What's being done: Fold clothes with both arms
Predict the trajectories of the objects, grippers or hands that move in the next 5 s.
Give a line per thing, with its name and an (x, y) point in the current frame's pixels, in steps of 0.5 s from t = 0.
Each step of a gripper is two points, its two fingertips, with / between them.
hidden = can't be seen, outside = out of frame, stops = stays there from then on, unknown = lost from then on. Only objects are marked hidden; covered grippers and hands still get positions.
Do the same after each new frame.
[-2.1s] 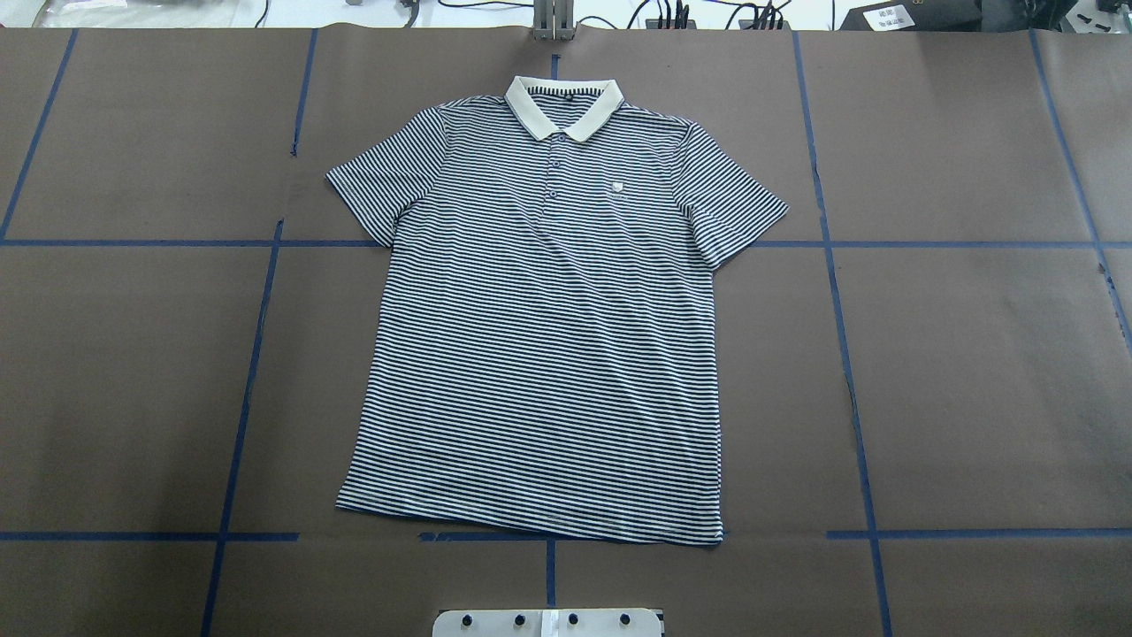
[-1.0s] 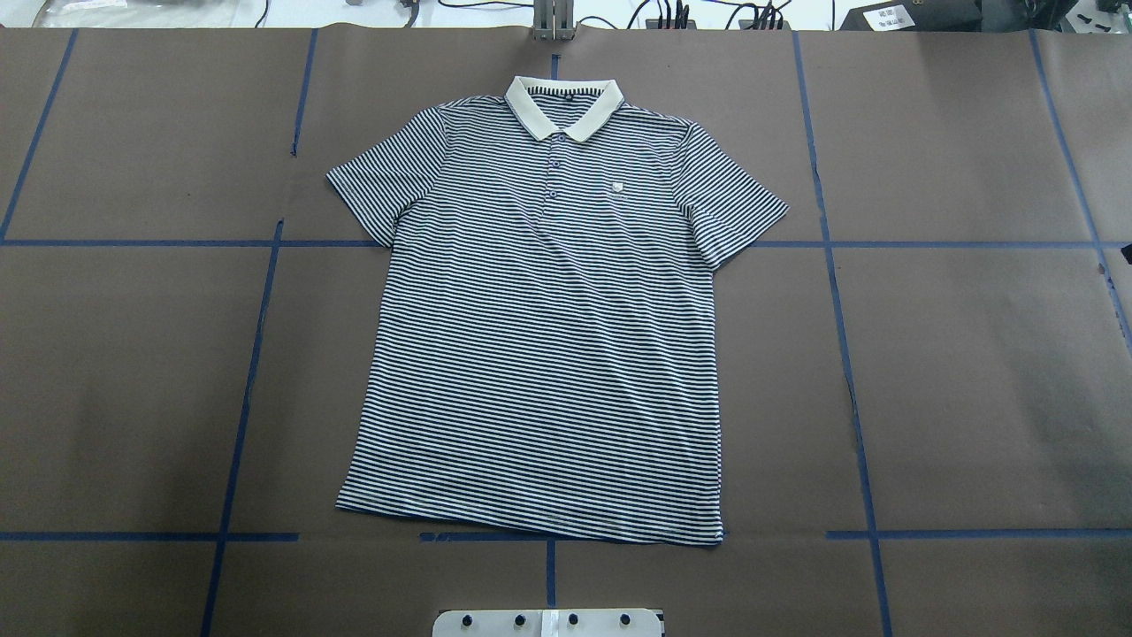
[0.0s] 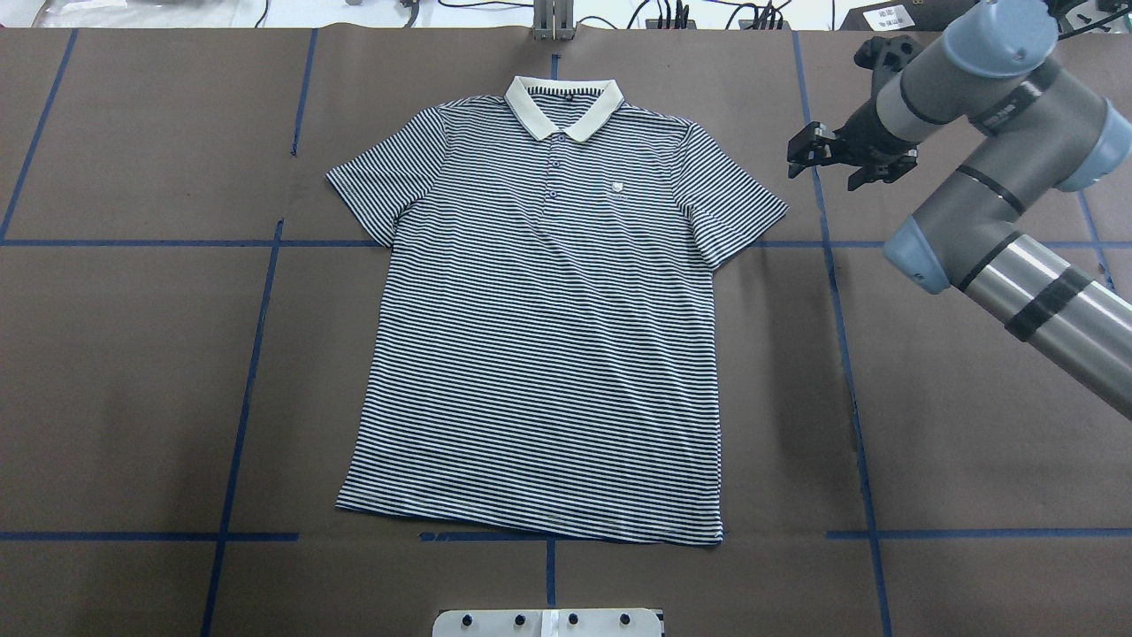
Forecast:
robot's left gripper: outside outside outside outside outside outside outside outside (80, 156)/(135, 162) (224, 151)/(280, 149) (297, 167)/(337, 167)
robot's right gripper: (791, 174)/(846, 185) (760, 182)/(808, 195) (762, 200)/(797, 208) (773, 207)/(779, 209) (723, 188)/(723, 188) (650, 181)/(650, 181) (639, 164)/(640, 164) (617, 150)/(653, 166) (653, 139)/(709, 164) (741, 159)/(796, 187) (776, 182)/(830, 208)

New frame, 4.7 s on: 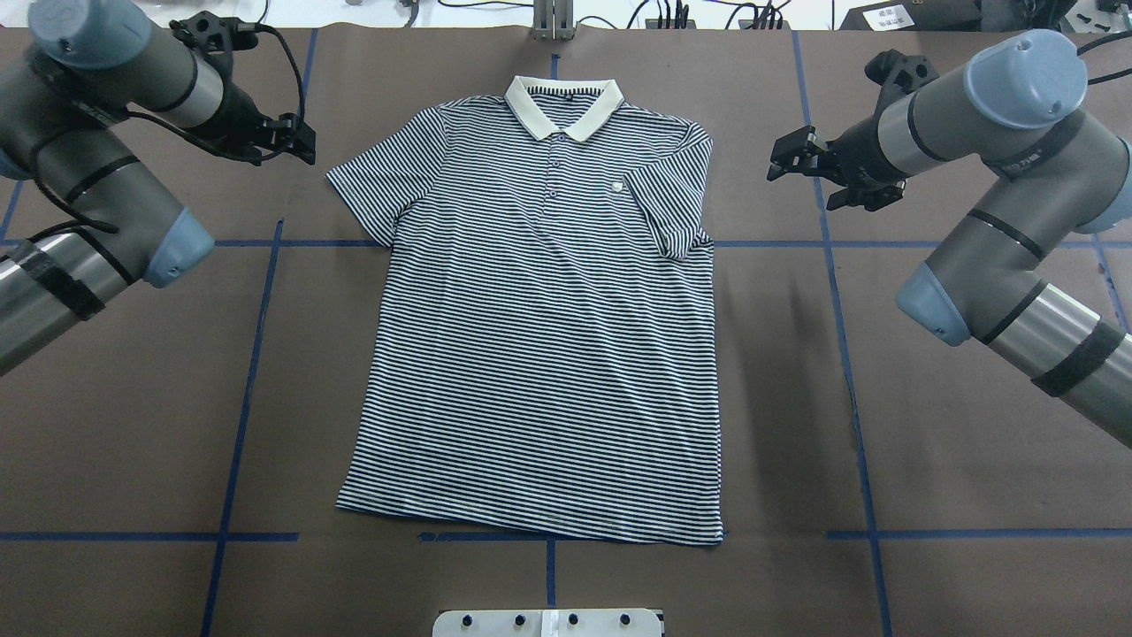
robot's left gripper: (265, 162)/(315, 161) (304, 167)/(341, 168) (311, 171)/(346, 172) (317, 176)/(348, 178) (331, 179)/(342, 179) (359, 164)/(359, 164) (423, 137)/(423, 137) (463, 128)/(463, 128) (476, 143)/(479, 142) (456, 147)/(496, 146) (424, 206)/(464, 206)
robot's right gripper: (769, 176)/(824, 203) (775, 182)/(829, 207) (773, 182)/(826, 206) (775, 182)/(828, 206) (776, 181)/(830, 205) (775, 180)/(828, 203) (773, 178)/(827, 202) (775, 179)/(829, 203) (776, 180)/(830, 204) (746, 178)/(799, 208) (665, 259)/(719, 302)

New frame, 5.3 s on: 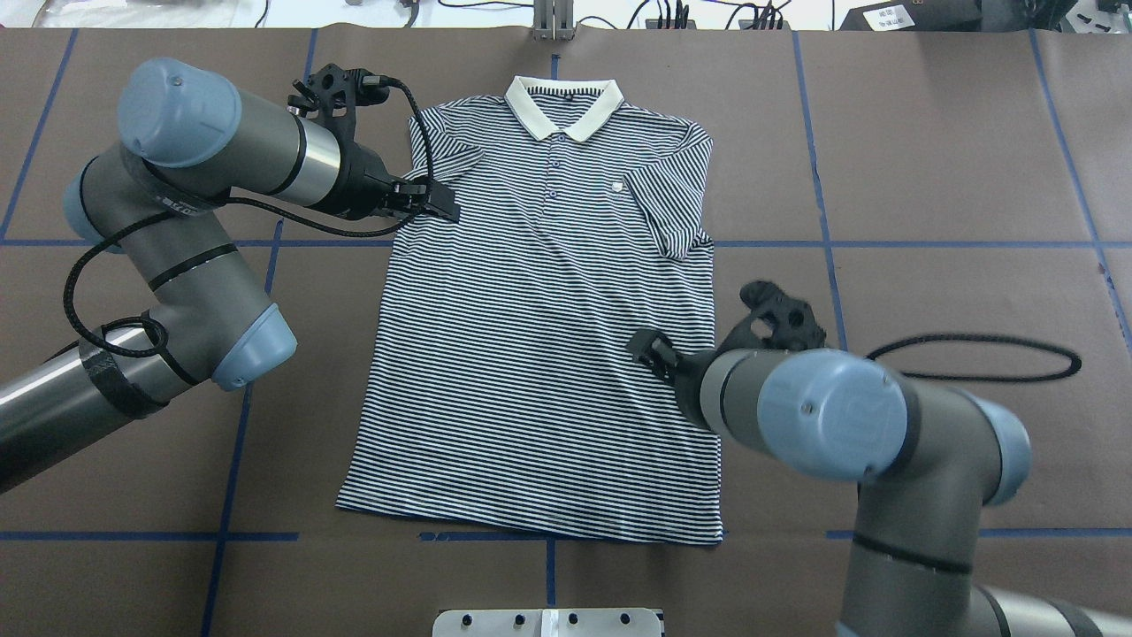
robot's left gripper: (417, 214)/(457, 214) (403, 212)/(446, 213) (400, 214)/(443, 214) (399, 214)/(443, 214) (398, 214)/(442, 214) (398, 215)/(443, 210) (339, 314)/(385, 306) (338, 426)/(384, 417) (330, 473)/(377, 466) (329, 485)/(376, 479) (335, 493)/(370, 488)
robot's right gripper: (641, 352)/(695, 398) (667, 482)/(707, 525) (699, 505)/(734, 540) (700, 518)/(731, 549) (710, 540)/(711, 542) stops

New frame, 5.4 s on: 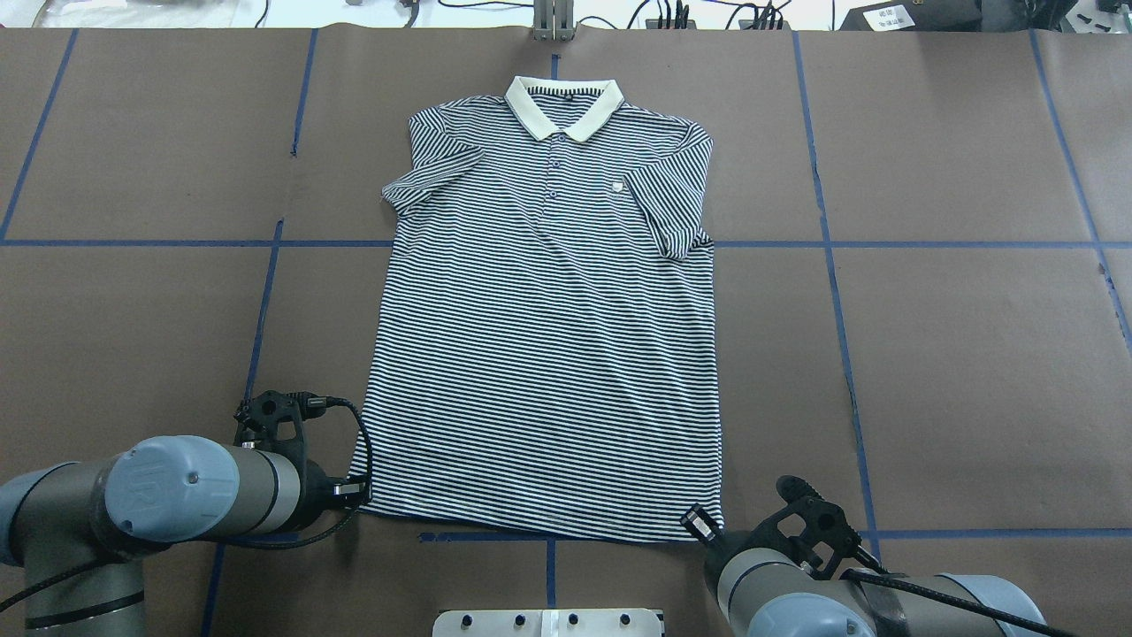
striped polo shirt: (545, 318) (545, 318) (551, 330) (562, 353) (560, 338) (559, 291) (557, 250) (556, 242) (556, 235) stops
robot's left gripper: (337, 498)/(367, 494) (351, 498)/(357, 497) (372, 516)/(373, 516) (398, 569)/(399, 568) (410, 503)/(412, 502) (419, 332)/(420, 332) (380, 220)/(381, 220) (383, 183)/(384, 182) (393, 152)/(394, 152) (390, 152)/(392, 152) (390, 153)/(404, 150)
robot's right gripper: (711, 534)/(711, 534) (711, 534)/(711, 534) (724, 541)/(724, 541) (766, 559)/(766, 559) (742, 458)/(742, 458) (717, 296)/(717, 296) (717, 187)/(717, 187) (711, 152)/(711, 152) (708, 138)/(708, 138) (708, 138)/(709, 138) (688, 130)/(712, 147)

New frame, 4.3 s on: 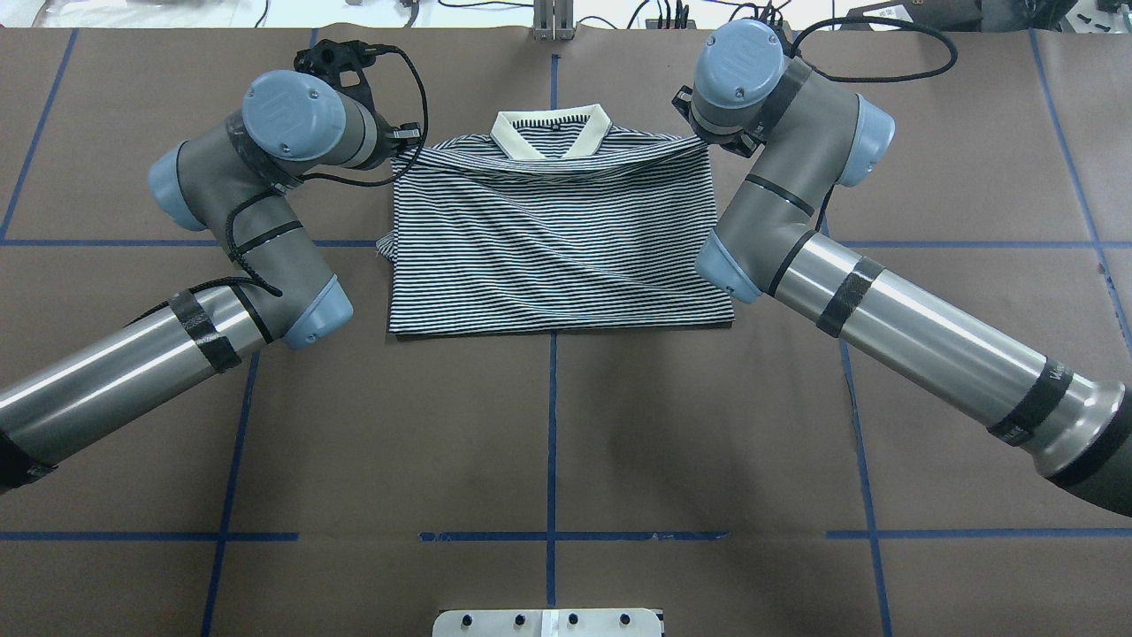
striped polo shirt: (555, 230) (555, 231) (555, 232) (555, 232) (555, 232) (555, 232) (555, 232) (565, 243) (614, 328) (658, 420) (660, 428)
robot's left gripper: (392, 151)/(393, 150) (390, 154)/(397, 153) (396, 145)/(414, 141) (396, 144)/(415, 140) (397, 143)/(416, 139) (397, 143)/(415, 139) (387, 145)/(407, 141) (389, 144)/(408, 140) (388, 144)/(407, 140) (396, 149)/(419, 143) (417, 261)/(438, 253)
robot's right gripper: (709, 137)/(709, 137) (699, 138)/(711, 146) (690, 152)/(718, 172) (712, 240)/(743, 265) (711, 282)/(744, 308) (711, 296)/(742, 321) (721, 308)/(729, 315) (728, 315)/(729, 316) (774, 473)/(774, 473) (764, 605)/(791, 617) (759, 415)/(823, 458)

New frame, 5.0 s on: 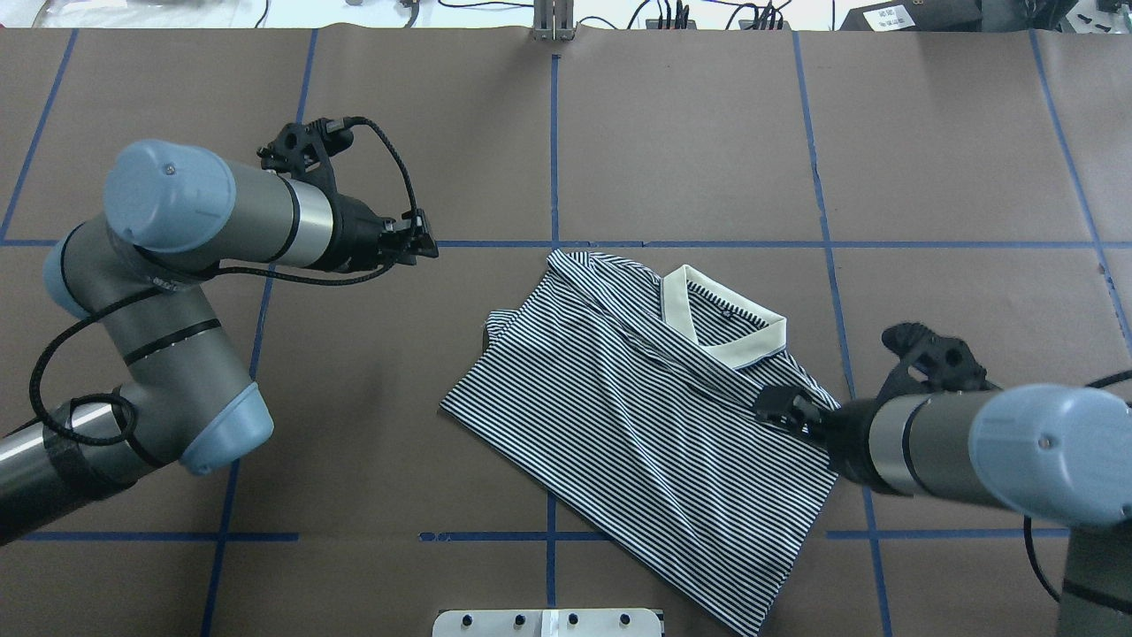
striped polo shirt: (660, 428) (660, 428) (660, 428) (660, 428) (660, 428) (661, 428) (628, 404) (578, 359) (527, 307) (509, 292) (509, 292)
robot's left gripper: (417, 260)/(438, 252) (434, 368)/(457, 363) (429, 395)/(459, 389) (431, 404)/(461, 398) (439, 407)/(460, 403) (458, 397)/(459, 397) (428, 331)/(429, 331) (398, 224)/(399, 224) (418, 127)/(418, 127) (405, 124)/(419, 122) (359, 141)/(379, 138)
robot's right gripper: (759, 416)/(823, 459) (756, 274)/(817, 318) (756, 257)/(816, 302) (756, 258)/(816, 302) (756, 259)/(816, 303) (753, 259)/(812, 304) (713, 253)/(767, 302) (678, 251)/(729, 303) (659, 255)/(710, 307) (604, 285)/(658, 332) (533, 331)/(595, 356)

